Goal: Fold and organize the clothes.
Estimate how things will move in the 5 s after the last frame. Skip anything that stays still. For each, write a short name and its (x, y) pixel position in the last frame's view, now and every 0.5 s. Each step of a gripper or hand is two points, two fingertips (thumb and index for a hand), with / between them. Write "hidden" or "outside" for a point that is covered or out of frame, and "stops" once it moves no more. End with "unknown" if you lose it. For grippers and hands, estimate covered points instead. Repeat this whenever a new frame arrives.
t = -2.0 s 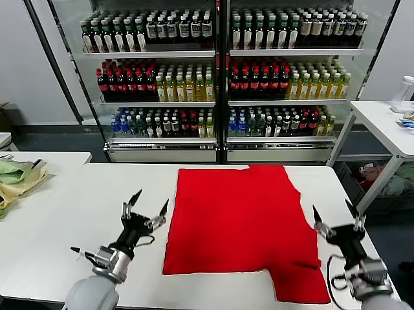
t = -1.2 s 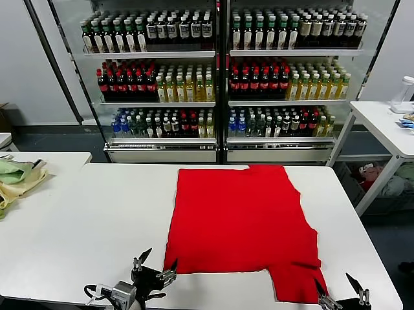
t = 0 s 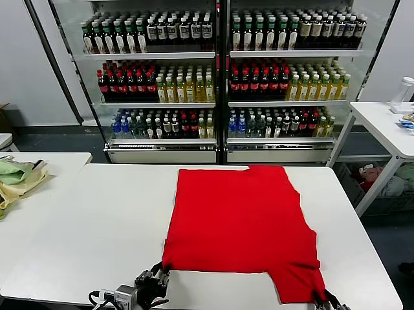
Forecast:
red T-shirt: (244, 227) (239, 231) (231, 238) (229, 228) (228, 225) (227, 225) (226, 224) (226, 224) (226, 224) (225, 225) (223, 231)
robot's left gripper: (162, 270)/(167, 271) (153, 272)/(155, 273) (134, 281)/(136, 282) (141, 250)/(143, 251) (149, 236)/(151, 237) (151, 231)/(153, 232) (139, 232)/(154, 237) (133, 245)/(158, 250) (139, 250)/(154, 253) (147, 255)/(149, 255) (136, 263)/(138, 264)
robot's right gripper: (321, 296)/(315, 296) (322, 285)/(319, 285) (321, 274)/(319, 275) (316, 250)/(314, 251) (306, 242)/(304, 242) (296, 237)/(293, 238) (306, 235)/(286, 238) (311, 253)/(283, 255) (299, 260)/(284, 260) (292, 261)/(290, 261) (291, 265)/(288, 265)

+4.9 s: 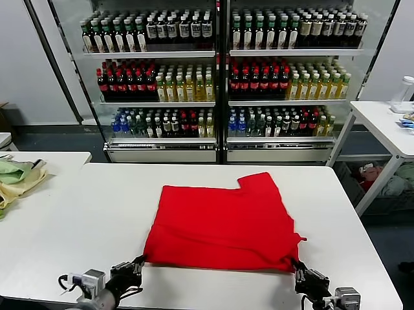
red T-shirt: (224, 229) (215, 240) (211, 246) (211, 248) (211, 249) (211, 249) (211, 249) (211, 249) (210, 249) stops
robot's left gripper: (140, 259)/(142, 260) (124, 278)/(126, 278) (111, 267)/(127, 271) (121, 232)/(147, 238) (131, 206)/(153, 211) (133, 197)/(153, 202) (133, 198)/(153, 203) (137, 201)/(152, 205) (145, 206)/(149, 207) (145, 203)/(146, 203) (143, 207)/(144, 207)
robot's right gripper: (292, 263)/(289, 263) (291, 276)/(287, 276) (300, 256)/(279, 259) (292, 208)/(266, 210) (271, 184)/(249, 184) (266, 184)/(245, 183) (264, 184)/(243, 183) (262, 187)/(246, 186) (254, 188)/(251, 188) (259, 180)/(257, 180) (265, 193)/(263, 193)

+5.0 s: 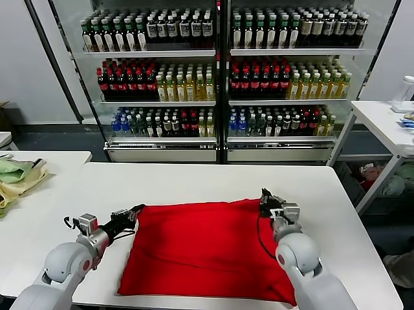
red T-shirt: (208, 252) (206, 254) (207, 257) (207, 261) (207, 262) (206, 263) (205, 264) (206, 264) (206, 264) (186, 261) (153, 255)
hand on the left: outside (403, 145)/(402, 139) outside outside outside outside (390, 160)/(385, 161) (389, 158)/(383, 158) (387, 156)/(382, 156) (386, 158)/(381, 157) (387, 161)/(381, 160)
robot's left gripper: (143, 207)/(144, 207) (139, 210)/(141, 210) (137, 213)/(138, 213) (136, 225)/(137, 226) (133, 237)/(134, 238) (129, 243)/(131, 245) (120, 230)/(138, 235) (118, 250)/(145, 249) (131, 258)/(147, 256) (141, 255)/(143, 255) (88, 235)/(91, 235)
robot's right gripper: (265, 193)/(263, 193) (271, 203)/(269, 203) (276, 212)/(274, 212) (283, 225)/(281, 225) (281, 238)/(279, 238) (282, 250)/(276, 250) (298, 244)/(275, 245) (301, 241)/(271, 244) (301, 241)/(271, 244) (303, 241)/(273, 244) (304, 237)/(273, 240)

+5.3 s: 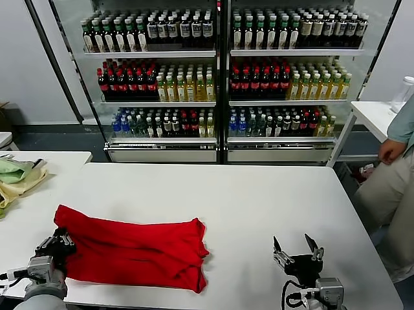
red T-shirt: (133, 252) (147, 253) (161, 253) (169, 254) (169, 253) (169, 253) (167, 253) (139, 245) (93, 232) (102, 233) (156, 240)
hand on the left: (387, 163)/(381, 161) (388, 164)/(382, 163) (389, 165)/(383, 164) (384, 164)/(378, 163) (372, 160)/(366, 160) (364, 161)/(358, 161) (359, 163)/(353, 163) outside outside outside outside
robot's left gripper: (62, 225)/(65, 225) (136, 228)/(138, 228) (174, 236)/(175, 236) (184, 226)/(193, 226) (152, 222)/(177, 223) (117, 244)/(144, 243) (124, 250)/(142, 248) (133, 247)/(137, 247) (83, 216)/(85, 215) (87, 209)/(89, 209) (180, 217)/(186, 219)

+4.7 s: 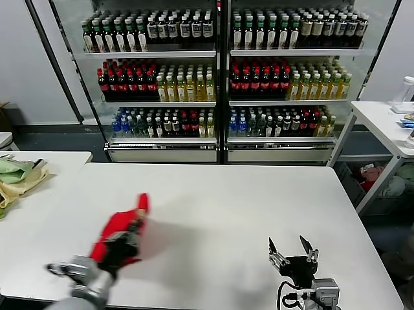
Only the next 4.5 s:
red T-shirt: (120, 236) (180, 242) (180, 242) (180, 242) (181, 242) (188, 238) (210, 231) stops
hand on the right: outside outside outside outside outside outside outside (395, 186)/(393, 201) (391, 205)/(389, 217) (387, 225)/(385, 234)
robot's left gripper: (138, 221)/(141, 221) (185, 205)/(197, 209) (140, 181)/(170, 191) (129, 179)/(160, 190) (128, 181)/(159, 192) (127, 182)/(158, 194) (129, 183)/(159, 195) (128, 183)/(158, 194) (126, 182)/(155, 192) (126, 178)/(154, 188)
robot's right gripper: (299, 238)/(269, 241) (299, 237)/(268, 239) (275, 228)/(248, 230) (231, 239)/(207, 239) (218, 244)/(204, 243) (220, 228)/(218, 228) (246, 222)/(241, 221) (277, 201)/(256, 203) (291, 185)/(264, 189) (303, 177)/(275, 180)

